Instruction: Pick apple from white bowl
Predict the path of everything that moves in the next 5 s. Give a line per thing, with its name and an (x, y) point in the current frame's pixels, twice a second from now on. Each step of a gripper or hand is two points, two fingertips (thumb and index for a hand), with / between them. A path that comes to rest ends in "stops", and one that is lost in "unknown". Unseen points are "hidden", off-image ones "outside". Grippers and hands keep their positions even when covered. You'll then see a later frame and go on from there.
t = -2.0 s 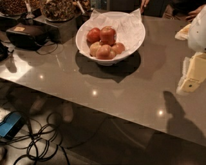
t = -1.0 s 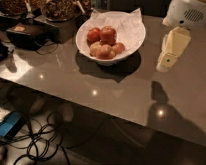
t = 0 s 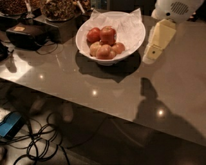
robot gripper: (147, 62)/(152, 17) (130, 52)/(134, 13) (126, 49)/(131, 14) (112, 40)/(121, 13) (107, 36)/(117, 13) (109, 34)/(120, 18) (108, 34)/(126, 17) (104, 36)/(124, 17) (101, 38)/(121, 19) (101, 39)/(120, 21) (101, 39)/(120, 22)
human hand on the left: outside (199, 14)/(197, 18) outside (192, 25)/(200, 27) (192, 25)/(200, 27) outside outside outside outside outside outside

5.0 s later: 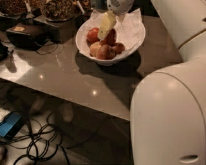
robot gripper: (101, 39)/(120, 22) (101, 41)/(119, 24) (100, 43)/(119, 25) (103, 40)/(116, 29) (104, 40)/(115, 31) (104, 39)/(115, 30) (103, 38)/(114, 29) (102, 35)/(113, 27) (101, 34)/(112, 25) (101, 34)/(112, 25) (103, 33)/(110, 26)

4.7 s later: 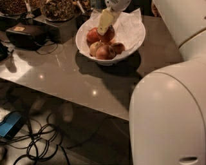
robot gripper: (101, 34)/(112, 25) (103, 32)/(109, 27) (100, 34)/(113, 20) (97, 35)/(117, 15) (98, 35)/(117, 17) (97, 35)/(117, 14) (97, 36)/(119, 15) (99, 39)/(121, 17) (105, 41)/(124, 23) (104, 42)/(123, 24) (102, 43)/(122, 26)

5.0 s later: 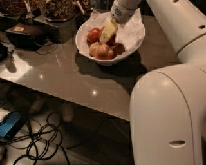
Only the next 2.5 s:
robot gripper: (102, 43)/(122, 26) (101, 44)/(122, 26) (101, 44)/(119, 29) (102, 43)/(115, 33) (103, 43)/(114, 34) (103, 43)/(114, 35)

